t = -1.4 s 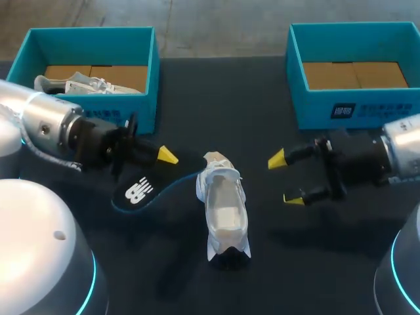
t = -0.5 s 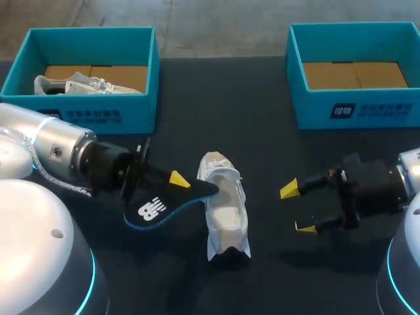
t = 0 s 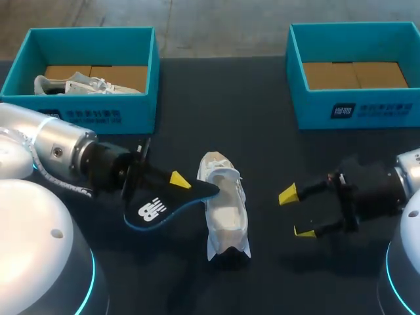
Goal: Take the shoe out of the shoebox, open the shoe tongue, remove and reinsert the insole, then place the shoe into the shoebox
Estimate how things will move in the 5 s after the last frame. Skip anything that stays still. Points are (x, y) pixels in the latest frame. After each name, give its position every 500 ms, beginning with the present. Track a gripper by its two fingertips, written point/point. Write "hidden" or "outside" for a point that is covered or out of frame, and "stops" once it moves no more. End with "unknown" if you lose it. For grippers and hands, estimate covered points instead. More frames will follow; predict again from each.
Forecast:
black insole with blue edge: (170, 201) (178, 210) (186, 219) (193, 224) (198, 224) (204, 224) (209, 224) (210, 228) (208, 229) (202, 228) (198, 228)
robot's left gripper: (189, 188)/(188, 191) (203, 205)/(202, 208) (202, 213)/(202, 216) (208, 216)/(208, 218) (212, 216)/(212, 219) (214, 218)/(214, 220) (219, 217)/(219, 220) (221, 221)/(221, 223) (218, 220)/(218, 222) (211, 219)/(211, 222) (205, 219)/(205, 222)
robot's right gripper: (280, 203)/(294, 229) (279, 225)/(295, 247) (268, 239)/(286, 257) (257, 241)/(279, 255) (251, 243)/(276, 257) (237, 250)/(265, 259) (234, 252)/(262, 259) (234, 255)/(262, 262) stops

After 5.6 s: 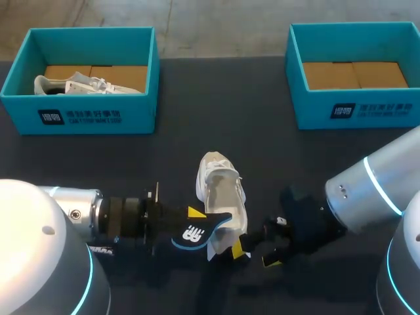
black insole with blue edge: (199, 228) (206, 226) (208, 225) (206, 227) (208, 233) (214, 234) (216, 235) stops
robot's left gripper: (205, 218)/(205, 221) (210, 218)/(210, 220) (212, 216)/(212, 219) (211, 217)/(211, 219) (213, 223)/(213, 226) (218, 224)/(217, 227) stops

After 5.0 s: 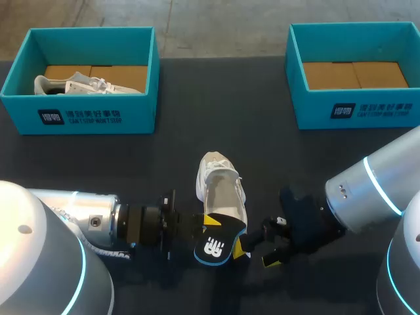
black insole with blue edge: (219, 236) (219, 237) (222, 234) (223, 232) (224, 230) (224, 228) (223, 224) (223, 220) (223, 217) stops
robot's left gripper: (220, 226)/(220, 228) (220, 226)/(220, 228) (222, 224)/(222, 227) (223, 224)/(223, 226) (223, 221)/(223, 223) (222, 221)/(222, 224) (220, 220)/(220, 222) (221, 217)/(221, 219) stops

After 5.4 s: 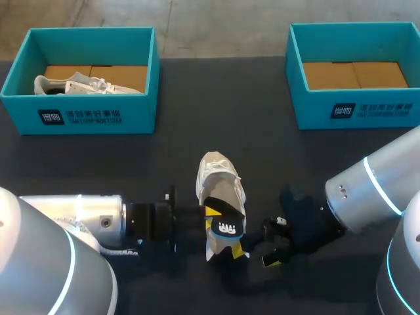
robot's left gripper: (220, 216)/(220, 218) (221, 213)/(221, 222) (224, 213)/(224, 223) (227, 213)/(227, 222) (228, 218)/(228, 221) (226, 217)/(226, 220) (226, 214)/(225, 216) (226, 213)/(226, 215) (227, 211)/(226, 219) (229, 211)/(229, 222) (231, 218)/(231, 221)

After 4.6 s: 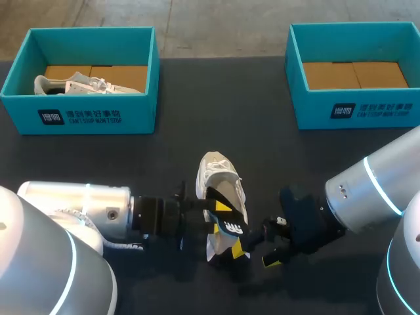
black insole with blue edge: (225, 211) (226, 209) (224, 205) (224, 203) (225, 205) (225, 206) (226, 205) stops
robot's left gripper: (230, 211)/(229, 223) (231, 218)/(231, 221) (227, 218)/(226, 220) (227, 214)/(227, 216) (229, 210)/(228, 222) (230, 217)/(229, 225) (229, 222)/(228, 223) (224, 217)/(223, 219) (226, 212)/(226, 220) (231, 212)/(230, 225) (231, 219)/(230, 224)

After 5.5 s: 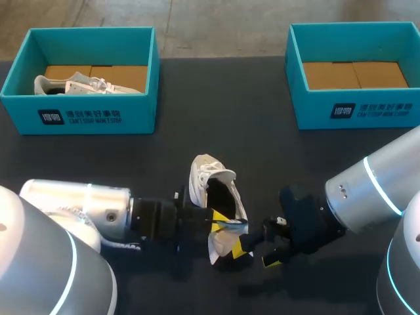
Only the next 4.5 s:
robot's left gripper: (227, 221)/(227, 222) (225, 218)/(224, 219) (227, 212)/(226, 225) (228, 217)/(227, 227) (224, 222)/(224, 223) (222, 220)/(222, 221) (226, 219)/(226, 225) (224, 221)/(223, 223) (227, 220)/(227, 222) (224, 213)/(221, 228)

